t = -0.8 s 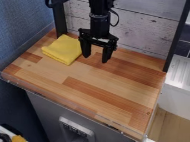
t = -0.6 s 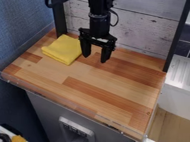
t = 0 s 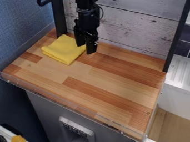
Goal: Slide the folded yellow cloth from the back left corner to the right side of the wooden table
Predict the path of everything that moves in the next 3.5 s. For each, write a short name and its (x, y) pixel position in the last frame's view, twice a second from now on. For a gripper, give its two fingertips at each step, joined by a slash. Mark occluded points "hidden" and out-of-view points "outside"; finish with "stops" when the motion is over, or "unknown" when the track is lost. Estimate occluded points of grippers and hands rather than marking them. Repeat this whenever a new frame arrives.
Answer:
folded yellow cloth: (65, 49) (65, 49) (65, 49) (65, 49) (65, 49) (68, 56) (88, 70) (103, 81)
black robot gripper: (81, 46)/(91, 53) (77, 41)/(82, 50) (71, 39)/(75, 48) (66, 36)/(69, 45) (66, 45)/(67, 48) (70, 57)/(71, 59) (92, 72)/(94, 74) (110, 85)/(112, 86)

